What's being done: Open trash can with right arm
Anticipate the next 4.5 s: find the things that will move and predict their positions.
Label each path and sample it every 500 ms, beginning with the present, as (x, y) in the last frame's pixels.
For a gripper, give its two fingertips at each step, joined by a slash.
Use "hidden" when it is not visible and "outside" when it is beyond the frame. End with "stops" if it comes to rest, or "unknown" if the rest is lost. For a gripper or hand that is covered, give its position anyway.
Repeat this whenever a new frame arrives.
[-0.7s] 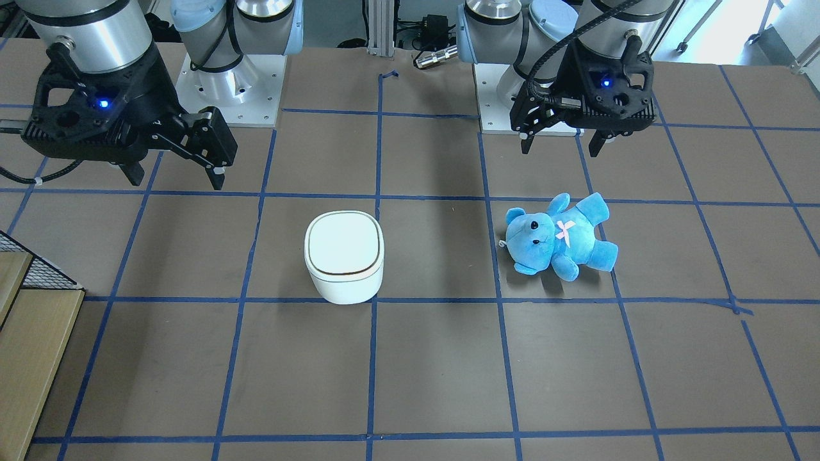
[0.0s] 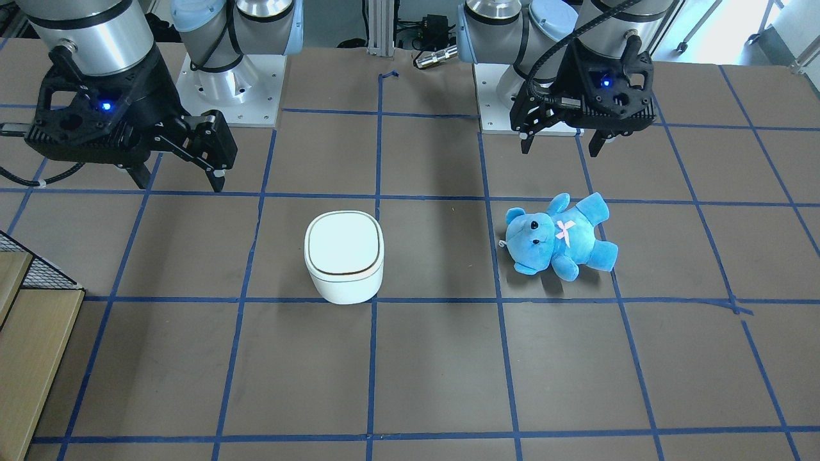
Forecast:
robot's right gripper: (218, 185)/(146, 180) (244, 200)/(226, 198) (299, 221)/(299, 221) (313, 236)/(313, 236) (315, 239)/(315, 239) (314, 237)/(313, 237) (302, 210)/(251, 205) (267, 194)/(196, 187) (228, 193)/(154, 189) (222, 189)/(149, 185)

